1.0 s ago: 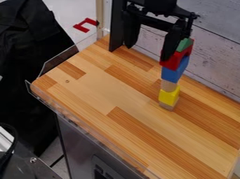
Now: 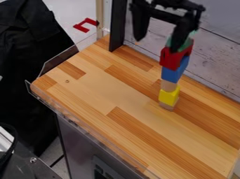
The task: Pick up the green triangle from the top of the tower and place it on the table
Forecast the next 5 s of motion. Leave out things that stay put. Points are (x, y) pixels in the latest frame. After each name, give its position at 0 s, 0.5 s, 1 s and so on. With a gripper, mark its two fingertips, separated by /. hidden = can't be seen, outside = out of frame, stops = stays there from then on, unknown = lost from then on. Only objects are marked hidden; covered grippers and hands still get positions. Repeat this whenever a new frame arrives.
green triangle block: (179, 42) (179, 42) (178, 42) (178, 41) (178, 38) (160, 22) (122, 34) (115, 48) (119, 74) (117, 74) (116, 75)
black robot gripper: (138, 40)/(173, 52) (147, 42)/(176, 52) (155, 44)/(179, 52) (162, 44)/(181, 51) (162, 42)/(182, 50) (145, 28)/(166, 33) (111, 42)/(132, 45) (103, 54)/(123, 57) (110, 81)/(127, 80) (108, 64)/(131, 64) (107, 48)/(136, 49)

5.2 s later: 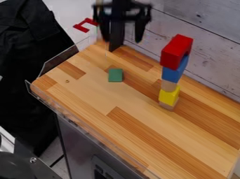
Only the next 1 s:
black robot gripper: (106, 41)/(138, 42) (110, 35)/(143, 40) (114, 28)/(148, 38)

